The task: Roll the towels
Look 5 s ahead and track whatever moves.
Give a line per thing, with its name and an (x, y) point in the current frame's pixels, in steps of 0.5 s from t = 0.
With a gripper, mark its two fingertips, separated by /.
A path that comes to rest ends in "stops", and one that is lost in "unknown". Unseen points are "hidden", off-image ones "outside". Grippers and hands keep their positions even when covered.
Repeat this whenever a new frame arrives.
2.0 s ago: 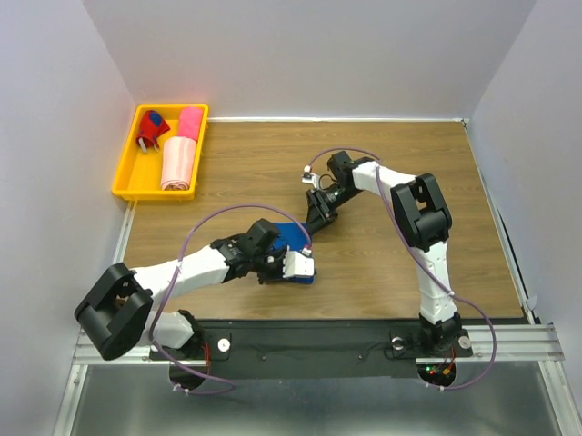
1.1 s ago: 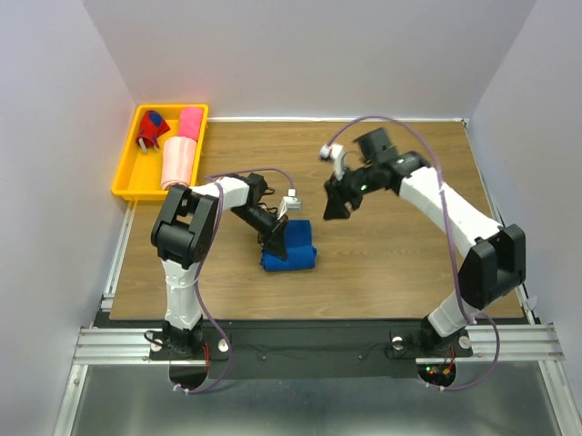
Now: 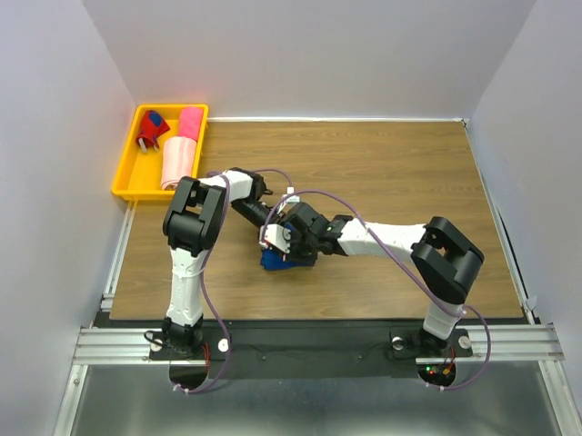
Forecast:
blue towel: (287, 247) (283, 247) (284, 256) (281, 264) (280, 265) (281, 262) (283, 256) (282, 254) (282, 254) (279, 254) (278, 249)
robot's left gripper: (287, 256)/(287, 257) (275, 244)/(275, 249) (235, 209)/(242, 220) (242, 230)/(248, 256) (279, 258)/(275, 286) (278, 271)/(278, 273) (281, 263)/(281, 265) (280, 257)/(280, 258) (279, 256)/(279, 257) (276, 253)/(276, 256) (231, 207)/(241, 227)
robot's right gripper: (295, 260)/(295, 256) (293, 261)/(293, 258) (294, 270)/(295, 268) (289, 278)/(290, 277) (289, 275)/(291, 276) (289, 272)/(292, 273) (317, 206)/(324, 204) (317, 239)/(324, 216) (287, 259)/(289, 230) (293, 259)/(293, 255) (295, 253)/(295, 250)

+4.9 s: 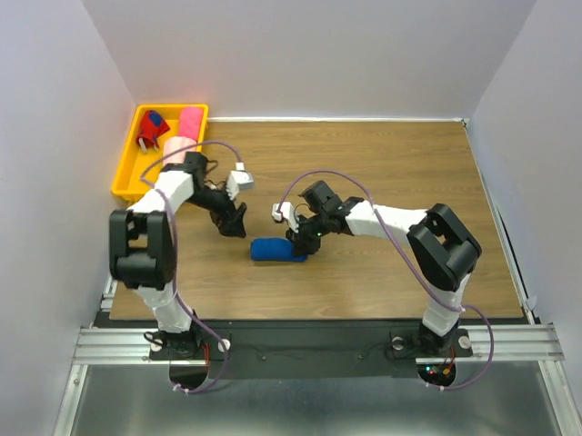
blue towel: (278, 250) (279, 246) (279, 246) (279, 247) (279, 252) (280, 255) (272, 239) (239, 179) (164, 114) (157, 111) hidden
robot's left gripper: (240, 217)/(247, 236) (250, 211)/(254, 244) (276, 238)/(273, 268) (277, 239)/(274, 262) (273, 243)/(270, 266) (274, 246)/(270, 266) (271, 255)/(270, 261) (244, 198)/(248, 204) (148, 115)/(156, 116) (145, 118)/(152, 119) (163, 124)/(170, 126)
robot's right gripper: (295, 253)/(295, 250) (294, 252)/(295, 249) (294, 254)/(294, 252) (293, 259)/(293, 258) (294, 261)/(293, 260) (294, 261)/(294, 260) (295, 255)/(297, 250) (331, 199)/(335, 195) (328, 211)/(332, 207) (328, 213)/(331, 211) (327, 217)/(331, 216)

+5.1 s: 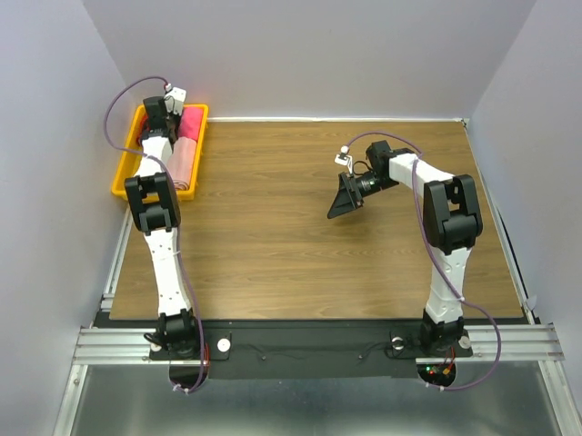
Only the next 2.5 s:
robot's left gripper: (164, 126)/(171, 128) (160, 130)/(166, 132) (159, 131)/(167, 133) (157, 129)/(169, 132) (149, 119)/(169, 126) (143, 105)/(169, 112)

